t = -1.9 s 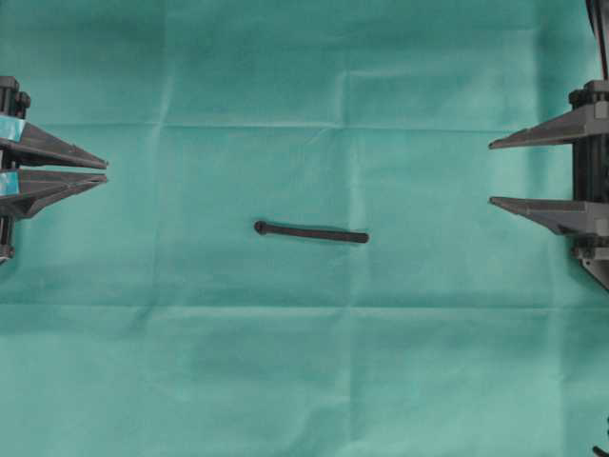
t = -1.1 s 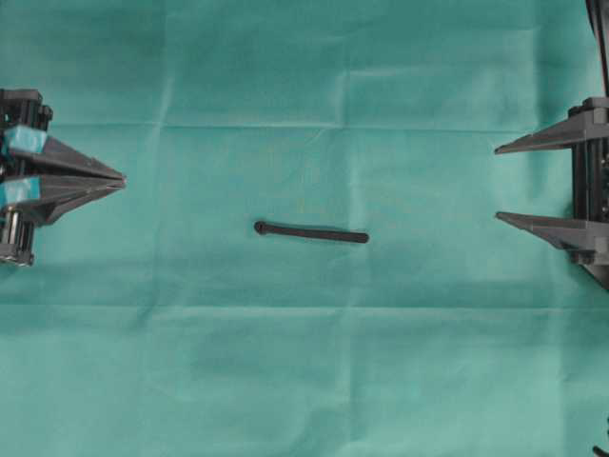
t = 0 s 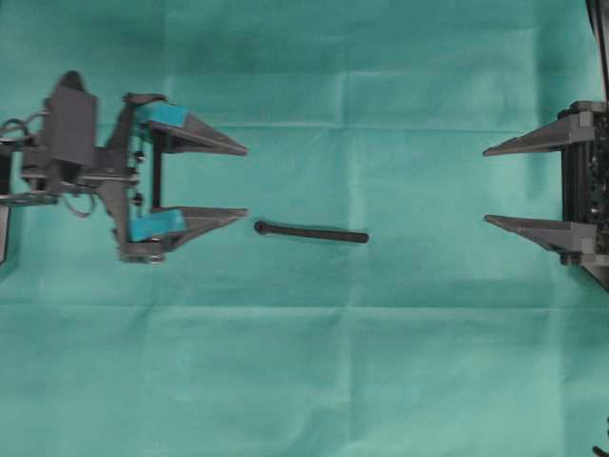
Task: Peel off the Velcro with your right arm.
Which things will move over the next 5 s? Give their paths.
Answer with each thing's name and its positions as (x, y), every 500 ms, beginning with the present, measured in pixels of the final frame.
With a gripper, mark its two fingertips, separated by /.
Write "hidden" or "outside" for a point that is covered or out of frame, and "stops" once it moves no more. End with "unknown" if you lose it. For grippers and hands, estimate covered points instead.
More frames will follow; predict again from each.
black Velcro strap: (311, 232) (311, 232) (311, 232) (311, 232) (311, 232) (311, 232) (311, 232) (311, 232) (312, 228) (320, 225) (321, 217)
robot's left gripper: (249, 147)/(247, 226) (302, 151)/(304, 227) (311, 172)/(313, 243) (315, 179)/(316, 247) (308, 192)/(310, 254) (306, 195)/(309, 255) (308, 198)/(310, 256) (307, 204)/(310, 257) (308, 232)/(308, 238) (313, 228)/(314, 235) (311, 222)/(311, 229)

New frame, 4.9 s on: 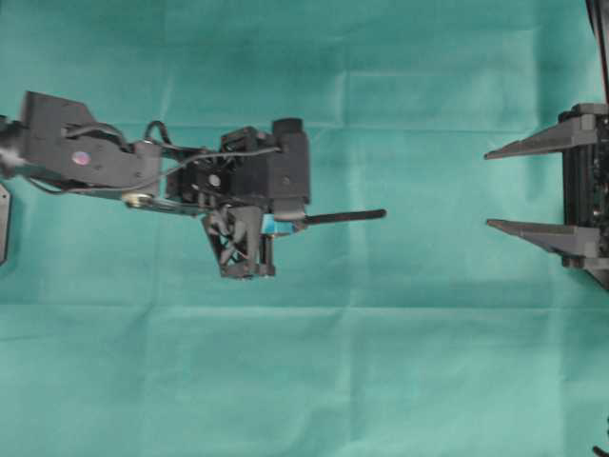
black Velcro strap: (321, 220) (321, 206) (314, 196) stops
robot's left gripper: (314, 225)/(314, 232) (310, 213)/(311, 220) (304, 206)/(306, 211) stops
robot's right gripper: (500, 228)/(494, 153) (480, 232)/(477, 152) (438, 230)/(436, 157) (415, 219)/(415, 146) (394, 215)/(393, 143) (381, 214)/(380, 143) (379, 214)/(378, 143) (377, 205)/(375, 160) (376, 203)/(375, 164) (376, 190)/(376, 173) (375, 185)/(375, 168)

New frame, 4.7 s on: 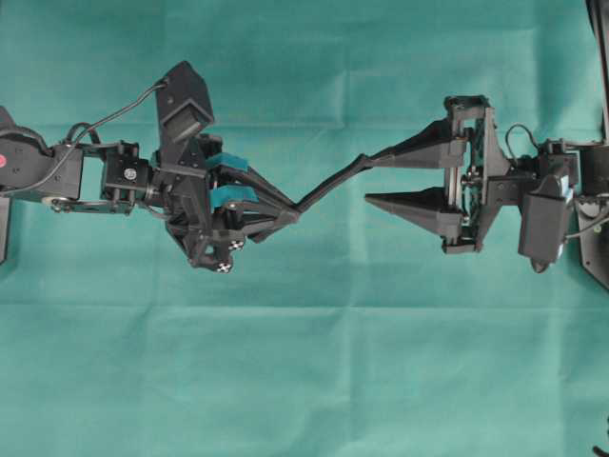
black Velcro strap: (310, 198) (310, 198) (309, 198) (307, 199) (306, 200) (304, 202) (304, 208) (304, 214) (303, 222) (299, 227) (295, 227)
robot's right gripper: (376, 189)/(375, 171) (374, 174)/(374, 167) (374, 166)/(374, 166) (368, 174)/(368, 174) (358, 183)/(358, 183) (337, 199)/(337, 199) (321, 215)/(321, 215) (310, 243)/(310, 243) (303, 267)/(303, 267) (300, 272)/(300, 272) (281, 274)/(281, 274)

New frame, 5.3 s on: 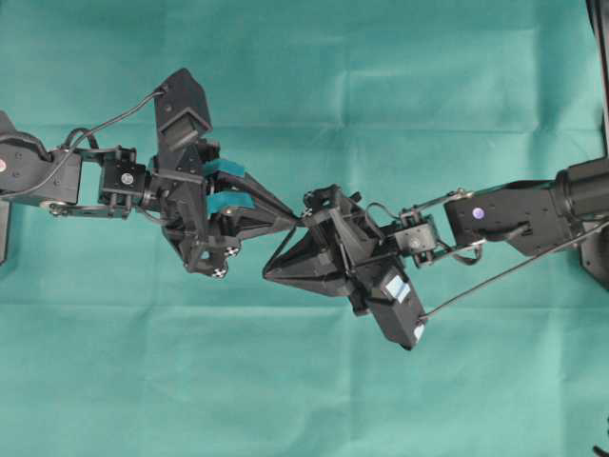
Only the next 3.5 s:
black Velcro strap: (292, 227) (291, 227) (293, 224) (295, 216) (287, 208) (268, 202) (252, 202) (244, 205)
robot's left gripper: (298, 211)/(300, 216) (298, 210)/(300, 215) (298, 208)/(299, 214) (297, 204)/(298, 209) (273, 198)/(275, 203) (252, 196)/(253, 201) (238, 197)/(238, 203) (227, 202)/(227, 209)
robot's right gripper: (275, 275)/(275, 275) (273, 275)/(273, 275) (278, 272)/(278, 272) (310, 269)/(310, 269) (352, 275)/(345, 262) (367, 265)/(362, 250) (373, 247)/(370, 231) (384, 212)/(384, 195)

